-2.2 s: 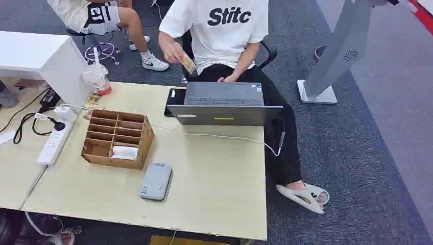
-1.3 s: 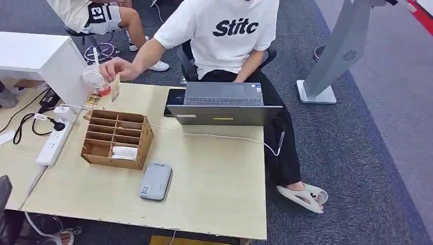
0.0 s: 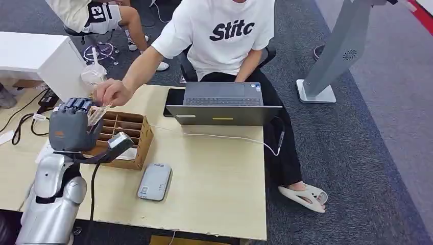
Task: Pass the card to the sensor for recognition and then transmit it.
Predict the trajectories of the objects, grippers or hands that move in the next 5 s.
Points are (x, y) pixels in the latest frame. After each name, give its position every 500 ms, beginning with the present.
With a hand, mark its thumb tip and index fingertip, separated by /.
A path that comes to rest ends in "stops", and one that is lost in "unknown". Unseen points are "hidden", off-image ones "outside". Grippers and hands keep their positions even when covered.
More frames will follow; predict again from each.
yellow printed card: (98, 114) (107, 117) (141, 130) (169, 149) (161, 159) (157, 166) (156, 170) (146, 156) (126, 129) (82, 93) (24, 52)
robot hand: (101, 120)/(95, 104) (111, 118)/(107, 111) (142, 133)/(138, 124) (168, 151)/(169, 143) (161, 161)/(163, 152) (157, 169)/(160, 160) (157, 173)/(160, 165) (147, 159)/(148, 150) (126, 132)/(124, 123) (82, 96)/(77, 87) (23, 58)/(17, 47)
human hand on the left: (108, 104)/(99, 102) (119, 100)/(112, 98) (145, 84)/(141, 89) (147, 85)/(143, 90) (148, 85)/(144, 91) (148, 85)/(144, 91) (148, 86)/(144, 91) (148, 86)/(144, 91) (140, 86)/(136, 89) (94, 78)/(89, 76) (32, 50)/(30, 60)
background person's hand: outside outside outside outside outside outside (121, 15)/(123, 20) (110, 29)/(109, 34) (95, 46)/(92, 52) (101, 41)/(98, 47) (101, 40)/(99, 46)

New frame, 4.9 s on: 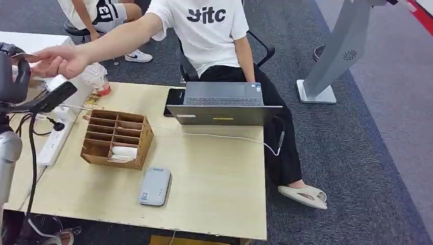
yellow printed card: (24, 55) (34, 42) (98, 51) (136, 102) stops
robot hand: (24, 61)/(18, 50) (24, 49)/(11, 38) (52, 60)/(17, 40) (101, 115)/(89, 66) (117, 154)/(123, 105) (99, 173)/(112, 127) (98, 175)/(109, 132) (104, 172)/(111, 130) (104, 171)/(108, 130) (106, 170)/(110, 129) (109, 171)/(112, 130)
human hand on the left: (33, 54)/(30, 64) (39, 40)/(35, 48) (89, 53)/(78, 61) (131, 101)/(125, 109) (134, 104)/(126, 111) (134, 106)/(125, 111) stops

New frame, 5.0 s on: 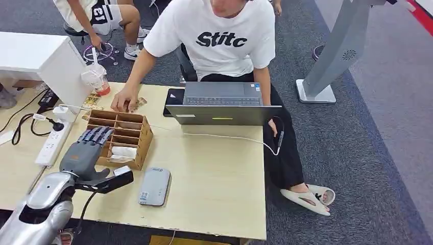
yellow printed card: (137, 104) (137, 104) (137, 104) (137, 104) (137, 104) (137, 104) (137, 104) (137, 104) (139, 100) (144, 90) (147, 85)
yellow printed card: (120, 159) (119, 160) (117, 161) (113, 157) (107, 150) (86, 124) (67, 101) (61, 84) (77, 71) (122, 79) (148, 83)
grey card reader: (154, 187) (154, 187) (154, 187) (157, 183) (161, 175) stops
robot hand: (109, 171)/(112, 130) (112, 168)/(114, 142) (112, 164)/(114, 155) (108, 158)/(109, 150) (102, 150)/(103, 141) (79, 125)/(81, 115) (59, 101)/(61, 91) (55, 89)/(52, 73) (56, 83)/(49, 60) outside outside
human hand on the left: (131, 108)/(122, 111) (131, 108)/(122, 112) (130, 108)/(122, 114) (144, 126)/(135, 132) (168, 157)/(158, 161) (153, 136)/(142, 140) (107, 104)/(102, 110) (60, 78)/(63, 87) (78, 67)/(79, 76) (123, 76)/(120, 84) (150, 81)/(144, 88)

